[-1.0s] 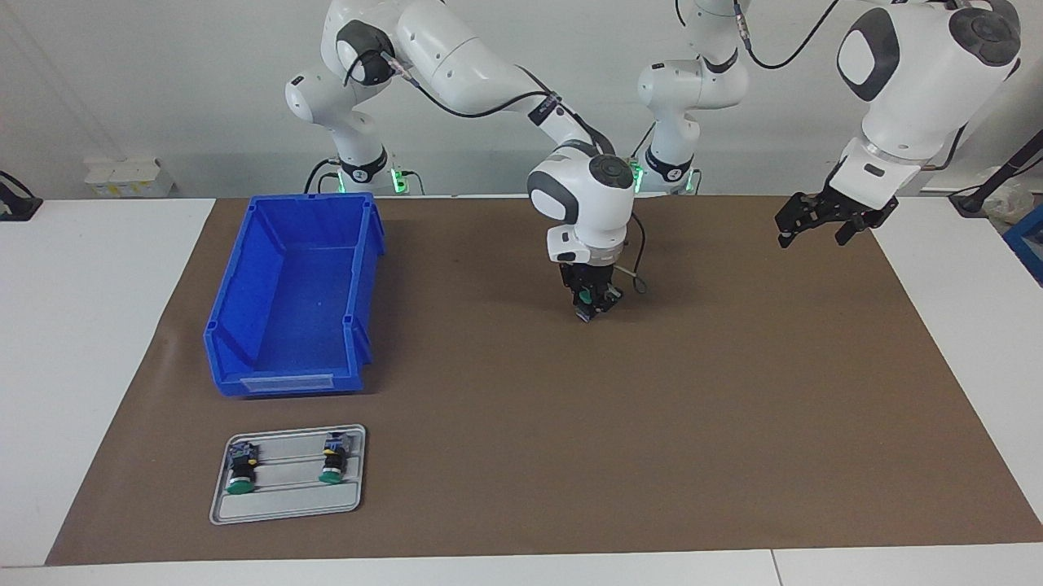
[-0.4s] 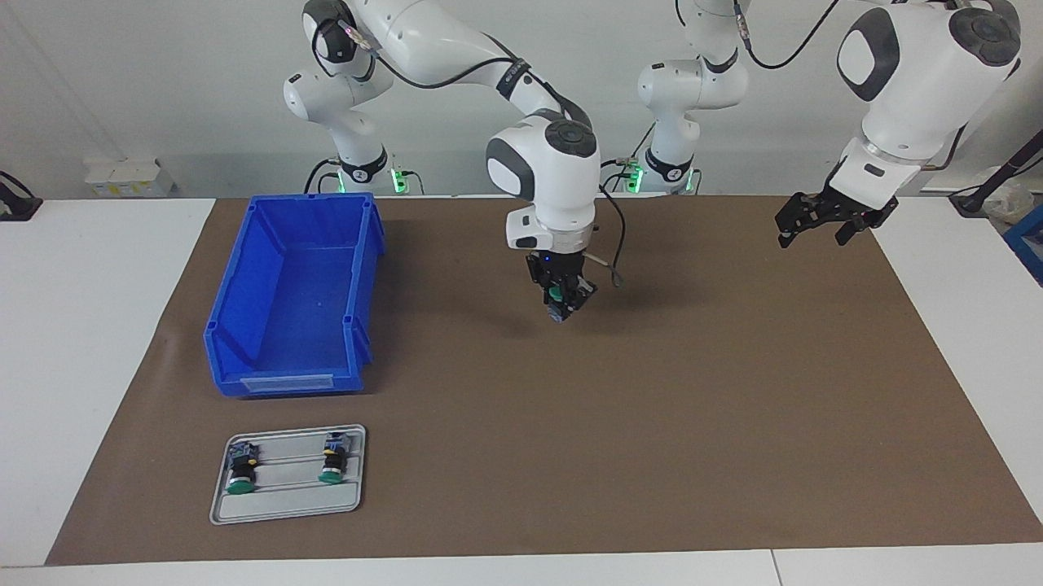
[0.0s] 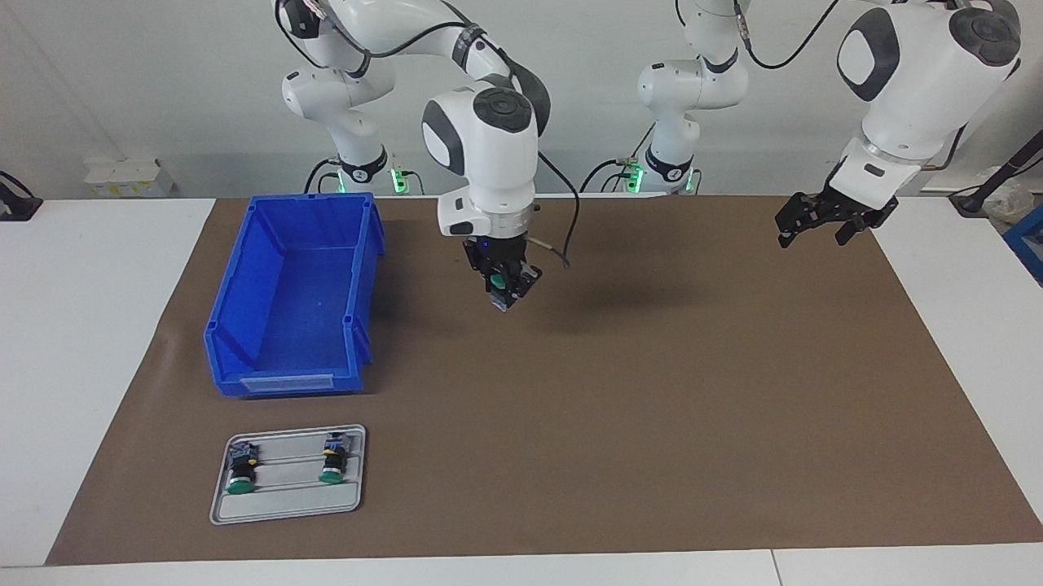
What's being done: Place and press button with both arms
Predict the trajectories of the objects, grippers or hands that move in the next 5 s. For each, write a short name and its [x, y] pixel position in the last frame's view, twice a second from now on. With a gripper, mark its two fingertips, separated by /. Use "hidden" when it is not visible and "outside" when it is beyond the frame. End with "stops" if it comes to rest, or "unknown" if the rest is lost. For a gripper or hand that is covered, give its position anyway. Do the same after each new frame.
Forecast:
green push button with black body: [500, 291] [392, 287] [310, 303] [291, 333] [291, 348] [300, 351] stops
robot's right gripper: [494, 290]/[512, 302] [391, 284]/[413, 292] [304, 300]/[328, 303] [282, 339]/[305, 340] [281, 351]/[303, 351] [290, 361]/[312, 360] [278, 360]/[318, 359] [271, 329]/[320, 332] [257, 277]/[310, 282] [235, 244]/[293, 250] [235, 229]/[294, 235]

